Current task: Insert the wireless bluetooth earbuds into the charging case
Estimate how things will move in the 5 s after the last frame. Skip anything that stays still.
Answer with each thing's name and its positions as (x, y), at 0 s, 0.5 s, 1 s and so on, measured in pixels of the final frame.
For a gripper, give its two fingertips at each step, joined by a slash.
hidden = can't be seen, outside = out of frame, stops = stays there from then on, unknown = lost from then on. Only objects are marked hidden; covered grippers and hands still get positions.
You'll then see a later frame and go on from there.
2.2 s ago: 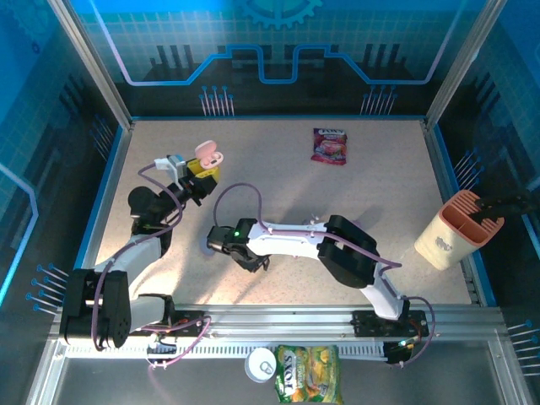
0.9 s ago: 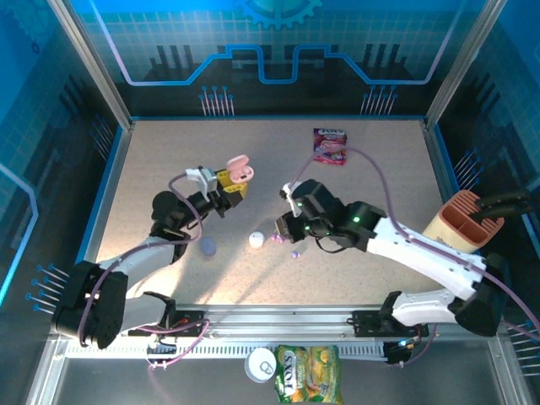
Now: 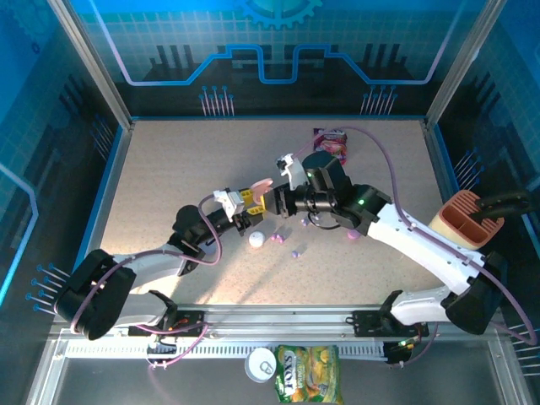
pink charging case: (263, 192) (264, 193) (265, 195) (266, 196) (266, 198) (266, 197) (273, 192) (272, 189) (272, 189) (283, 201) (280, 203)
robot's left gripper: (263, 194)/(268, 203) (263, 195)/(269, 205) (263, 195)/(269, 205) (265, 197)/(270, 207) (266, 198)/(271, 208) (265, 196)/(271, 205) (273, 191)/(278, 201) (273, 188)/(278, 198) (272, 187)/(281, 208) (252, 198)/(269, 224) (233, 202)/(257, 218)
robot's right gripper: (263, 199)/(267, 198) (258, 201)/(262, 199) (258, 200)/(265, 197) (259, 195)/(267, 191) (254, 185)/(263, 181) (272, 189)/(286, 187) (274, 193)/(283, 198) (276, 190)/(280, 193) (278, 190)/(280, 192) (286, 201)/(290, 203) (277, 204)/(284, 207)

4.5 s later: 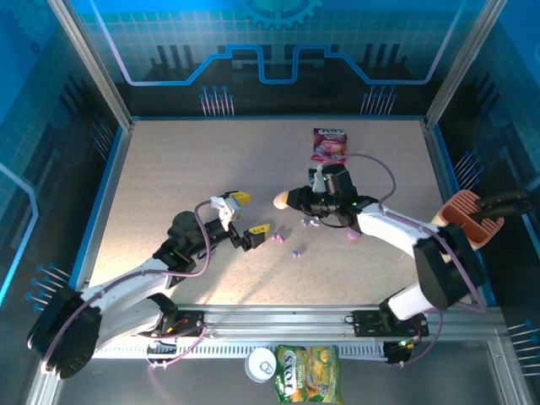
lavender charging case: (208, 246) (208, 246) (208, 245) (209, 244) (211, 243) (213, 239) (221, 226) (229, 213) (230, 209) (242, 198) (270, 193)
robot's left gripper: (252, 198)/(269, 224) (233, 202)/(257, 218) (202, 219)/(231, 217) (195, 237)/(217, 228) (201, 245)/(212, 240) (206, 234)/(216, 227) (223, 211)/(229, 202) (226, 214)/(227, 204) (227, 213)/(227, 202) (217, 213)/(226, 188) (220, 190)/(243, 195)
robot's right gripper: (286, 200)/(290, 202) (277, 204)/(284, 207) (279, 195)/(296, 196) (276, 205)/(293, 202) (277, 205)/(294, 202) (270, 213)/(286, 207) (248, 229)/(261, 216) (232, 216)/(245, 208) (229, 213)/(234, 210) (239, 203)/(243, 202) (273, 190)/(276, 192)

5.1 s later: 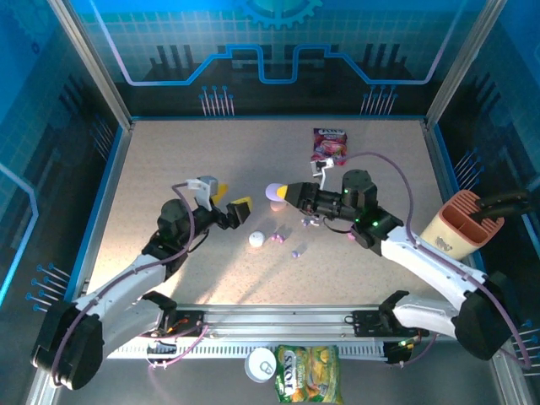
lavender charging case: (277, 192) (286, 196) (285, 196) (283, 196) (284, 195) (285, 195) (285, 195) (283, 194) (278, 199) (273, 201) (274, 205)
robot's left gripper: (228, 187)/(250, 198) (269, 192)/(276, 220) (286, 188)/(287, 212) (292, 189)/(291, 210) (292, 190)/(291, 210) (294, 191)/(292, 207) (294, 192)/(293, 205) (289, 192)/(290, 204) (280, 198)/(283, 208) (276, 201)/(279, 212) (278, 207)/(280, 218)
robot's right gripper: (279, 192)/(281, 194) (291, 195)/(291, 198) (290, 194)/(288, 198) (289, 195)/(288, 199) (290, 194)/(288, 199) (290, 194)/(289, 198) (294, 192)/(291, 201) (313, 191)/(320, 192) (285, 210)/(301, 193) (276, 208)/(293, 190) (282, 199)/(300, 183)

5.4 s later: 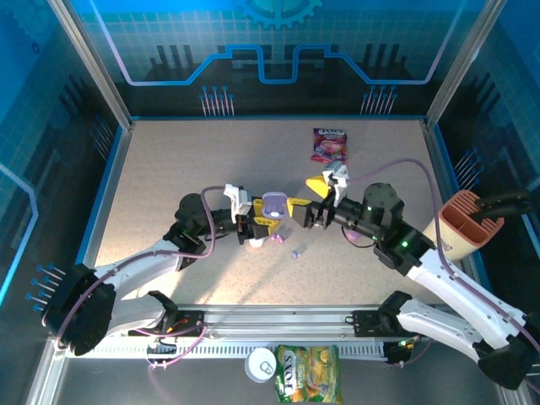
lavender charging case: (274, 206) (263, 205) (248, 198) (230, 184) (220, 178) (209, 172) (205, 170) (205, 170) (205, 170) (210, 172) (228, 181)
robot's left gripper: (278, 210)/(279, 221) (268, 208)/(270, 219) (254, 204)/(258, 213) (231, 184)/(238, 191) (210, 174)/(219, 178) (209, 174)/(218, 178) (209, 174)/(218, 178) (209, 174)/(218, 178) (209, 174)/(218, 178) (213, 177)/(222, 181) (231, 185)/(238, 191)
robot's right gripper: (290, 199)/(307, 182) (309, 212)/(327, 209) (294, 234)/(311, 233) (285, 242)/(303, 236) (285, 251)/(299, 240) (292, 253)/(301, 245) (293, 253)/(301, 246) (293, 256)/(301, 248) (298, 254)/(302, 250) (303, 250)/(306, 247) (312, 242)/(316, 242)

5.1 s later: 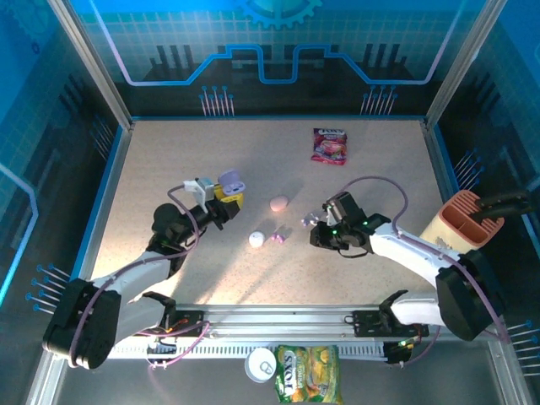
lavender charging case: (231, 183) (245, 192) (259, 201) (263, 205) (266, 207) (267, 209) (267, 207) (263, 203) (255, 202) stops
lavender earbud: hidden hidden (300, 227) (288, 223) (274, 219) (262, 215) (263, 213) (259, 210) (251, 209) (249, 211) (248, 212)
robot's left gripper: (236, 187)/(242, 194) (252, 198)/(258, 207) (261, 205)/(266, 213) (269, 211)/(273, 221) (270, 212)/(274, 222) (270, 212)/(274, 222) (270, 211)/(275, 221) (265, 204)/(270, 214) (257, 203)/(263, 212) (254, 207)/(260, 217) (254, 208)/(260, 217)
robot's right gripper: (312, 240)/(316, 240) (307, 234)/(310, 235) (305, 224)/(307, 226) (280, 207)/(283, 208) (267, 210)/(269, 211) (264, 212)/(267, 213) (266, 211)/(273, 212) (291, 206)/(300, 205) (304, 222)/(314, 224) (292, 209)/(303, 210) (291, 218)/(303, 219)

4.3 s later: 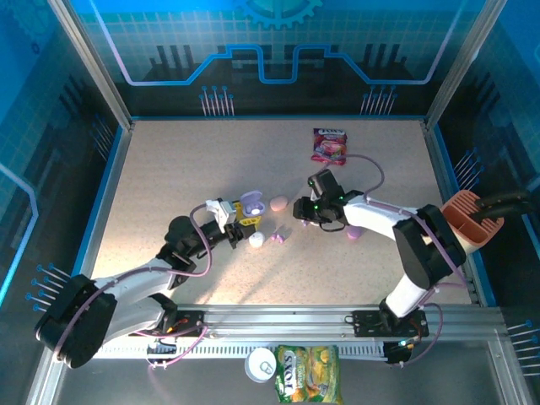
lavender charging case: (252, 204) (252, 205) (252, 205) (247, 204) (237, 200) (231, 197) (226, 195) (229, 196) (242, 202) (257, 207) (267, 213)
lavender earbud: (249, 210) (248, 211) (248, 212) (244, 211) (234, 208) (229, 204) (224, 202) (227, 203) (239, 209) (253, 213) (262, 219)
lavender earbud: (305, 222) hidden hidden hidden hidden hidden hidden hidden hidden (277, 215) (273, 219)
robot's left gripper: (255, 206)/(261, 215) (254, 208)/(260, 217) (254, 208)/(260, 218) (254, 208)/(260, 217) (239, 203)/(246, 211) (234, 200)/(241, 207) (229, 197)/(237, 204) (229, 199)/(237, 205) (240, 205)/(247, 212) (260, 210)/(265, 219) (270, 216)/(273, 227)
robot's right gripper: (297, 212)/(308, 214) (289, 216)/(301, 217) (295, 221)/(307, 222) (297, 222)/(310, 221) (296, 221)/(304, 216) (300, 228)/(308, 221) (301, 229)/(307, 224) (303, 227)/(306, 224) (301, 216)/(305, 214) (287, 209)/(290, 208) (275, 217)/(278, 215)

